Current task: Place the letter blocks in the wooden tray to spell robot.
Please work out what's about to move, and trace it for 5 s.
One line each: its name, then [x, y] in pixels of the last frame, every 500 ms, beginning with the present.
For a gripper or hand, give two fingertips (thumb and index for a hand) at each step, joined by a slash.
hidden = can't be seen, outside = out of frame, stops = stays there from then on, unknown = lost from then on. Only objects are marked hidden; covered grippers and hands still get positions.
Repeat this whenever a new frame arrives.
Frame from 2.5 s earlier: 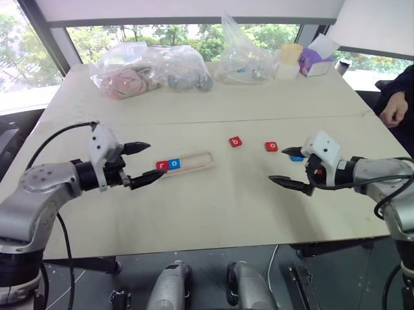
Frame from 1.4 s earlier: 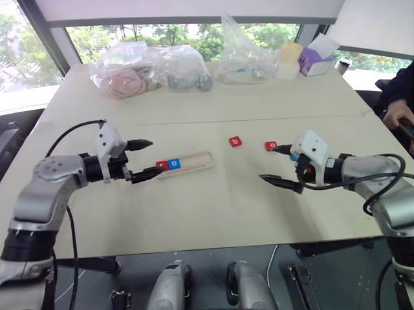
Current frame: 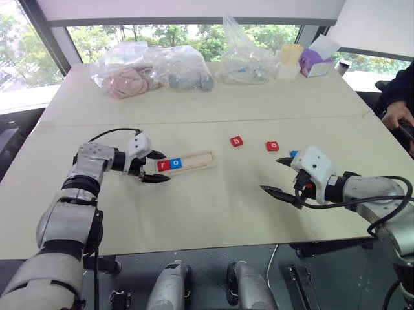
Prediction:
wooden tray: [186, 164] [186, 164] [194, 171] [203, 176] [214, 182] [223, 187] [224, 186] [224, 186] [223, 186] [221, 186] [219, 185]
red letter r block: [164, 165] [164, 165] [170, 171] [181, 175] [191, 180] [200, 185] [202, 185] [201, 184] [201, 184] [198, 184] [195, 184]
blue letter o block: [176, 163] [176, 163] [183, 170] [193, 174] [203, 180] [213, 184] [214, 184] [214, 184] [214, 184] [211, 183] [208, 183]
red letter o block: [272, 146] [272, 146] [274, 147] [277, 148] [279, 149] [280, 149] [280, 149] [280, 149] [278, 148] [276, 147] [272, 145]
left gripper: [166, 157]/[171, 178] [166, 157]/[171, 177] [174, 163]/[176, 184] [185, 167]/[187, 188] [195, 171]/[196, 194] [204, 176]/[206, 198] [205, 176]/[208, 198] [205, 174]/[208, 199] [203, 166]/[208, 192] [189, 154]/[197, 182] [169, 145]/[182, 174]
right gripper: [276, 160]/[260, 186] [276, 160]/[260, 186] [275, 159]/[260, 184] [273, 158]/[258, 184] [272, 159]/[256, 185] [270, 160]/[255, 185] [270, 160]/[254, 185] [269, 161]/[253, 186] [264, 159]/[249, 185] [255, 148]/[236, 166] [248, 137]/[225, 145]
human hand: [410, 123]/[392, 129] [411, 123]/[392, 129] [412, 124]/[394, 130] [413, 126]/[397, 133] [413, 127]/[399, 134] [413, 128]/[401, 135] [413, 128]/[402, 136] [413, 128]/[401, 135] [413, 126]/[401, 133] [413, 123]/[397, 130] [412, 121]/[393, 127]

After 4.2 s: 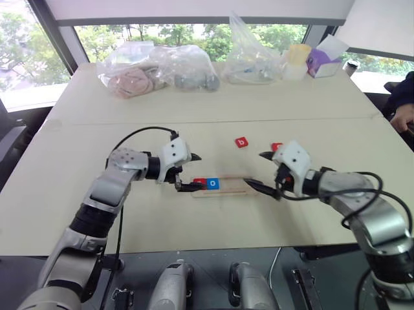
red letter b block: [241, 142] [238, 141] [236, 141] [247, 141] [258, 141] [272, 160] [276, 180] [276, 180] [276, 181] [277, 180] [259, 172]
red letter o block: [278, 147] [274, 146] [270, 145] [270, 145] [270, 145] hidden [270, 145] stops
left gripper: [202, 159]/[206, 186] [181, 150]/[191, 179] [169, 144]/[183, 173] [173, 146]/[187, 175] [177, 148]/[191, 177] [181, 149]/[193, 178] [182, 148]/[193, 177] stops
right gripper: [259, 154]/[243, 179] [252, 143]/[232, 158] [247, 138]/[226, 146] [256, 138]/[238, 145] [264, 138]/[251, 144] [277, 157]/[265, 162] [284, 174]/[265, 182] [284, 167]/[268, 186] [278, 166]/[275, 193] [275, 169]/[273, 190] [258, 165]/[257, 179]
human hand: [413, 124]/[399, 131] [413, 122]/[395, 129] [410, 121]/[389, 125] stops

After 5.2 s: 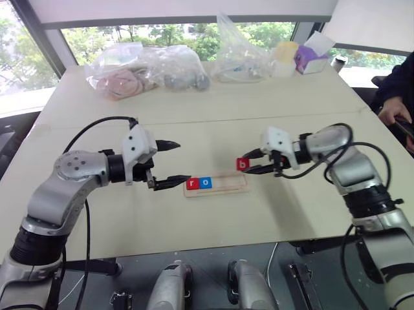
red letter b block: [243, 164] [221, 178] [221, 181] [220, 179] [219, 179] [219, 179] [219, 179] [217, 184] stops
left gripper: [181, 145]/[191, 176] [179, 156]/[188, 189] [179, 155]/[188, 187] [179, 154]/[189, 186] [179, 153]/[188, 185] [180, 150]/[189, 183] stops
right gripper: [242, 158]/[242, 171] [221, 171]/[221, 185] [219, 174]/[220, 187] [214, 159]/[216, 185] [220, 147]/[216, 174] [224, 141]/[217, 167] [225, 144]/[219, 169] [224, 149]/[218, 176] [259, 133]/[243, 147] [277, 136]/[253, 141] [275, 140]/[256, 145]

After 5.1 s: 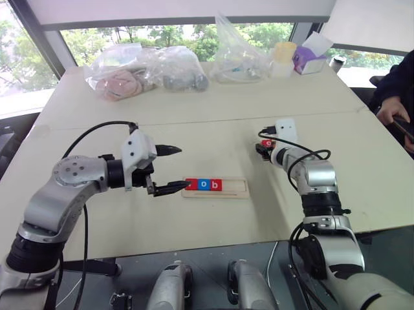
red letter o block: [267, 144] [271, 162] [276, 179] [278, 187] [278, 187] [280, 187] [265, 186] [245, 184] [233, 184] [233, 186] [233, 187]
right gripper: [274, 141]/[256, 145] [279, 157]/[260, 162] [285, 174]/[263, 179] [292, 162]/[272, 179] [287, 168]/[283, 194] [278, 174]/[277, 200] [263, 177]/[263, 197] [244, 177]/[244, 193] [233, 177]/[232, 192] [232, 175]/[231, 197] [232, 170]/[233, 197]
human hand: [408, 120]/[386, 125] [409, 120]/[387, 125] [409, 120]/[388, 125] [409, 120]/[388, 125] [409, 120]/[387, 125] [412, 121]/[392, 127] stops

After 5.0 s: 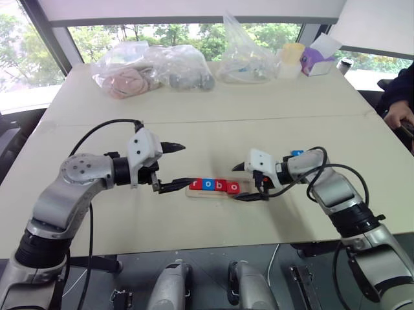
blue letter t block: [298, 155] [298, 155] [298, 155] hidden [297, 154] [297, 154] [298, 164] [291, 181] [285, 192] stops
left gripper: [186, 147]/[197, 180] [187, 148]/[197, 180] [187, 147]/[197, 179] [188, 147]/[198, 179] [188, 148]/[198, 179] [189, 146]/[199, 177] [188, 147]/[199, 178] [190, 147]/[199, 179] [190, 148]/[199, 180] [188, 151]/[196, 182] [183, 155]/[190, 187]
right gripper: [232, 170]/[233, 198] [232, 166]/[231, 193] [235, 162]/[233, 188] [248, 138]/[238, 163] [305, 144]/[281, 149] [306, 150]/[286, 152] [305, 160]/[289, 162] [301, 173]/[278, 175] [295, 174]/[269, 180] [291, 177]/[278, 194] [285, 179]/[282, 202]

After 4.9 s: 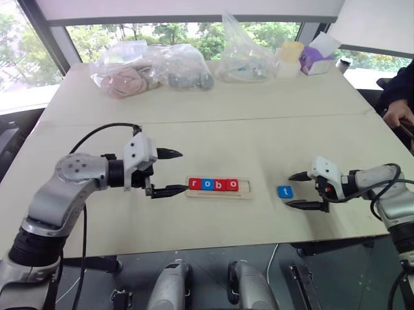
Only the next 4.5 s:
red letter r block: [195, 184] [195, 184] [196, 184] [195, 184] [195, 183] [196, 186] [197, 191] stops
blue letter t block: [285, 192] [268, 185] [250, 184] [247, 185] [245, 186] [244, 184] [244, 181] stops
right gripper: [288, 179]/[285, 203] [270, 176]/[268, 194] [251, 177]/[250, 191] [249, 178]/[247, 192] [246, 179]/[245, 193] [244, 175]/[244, 193] [241, 168]/[242, 193] [245, 162]/[244, 188] [249, 161]/[247, 187] [257, 159]/[254, 184]

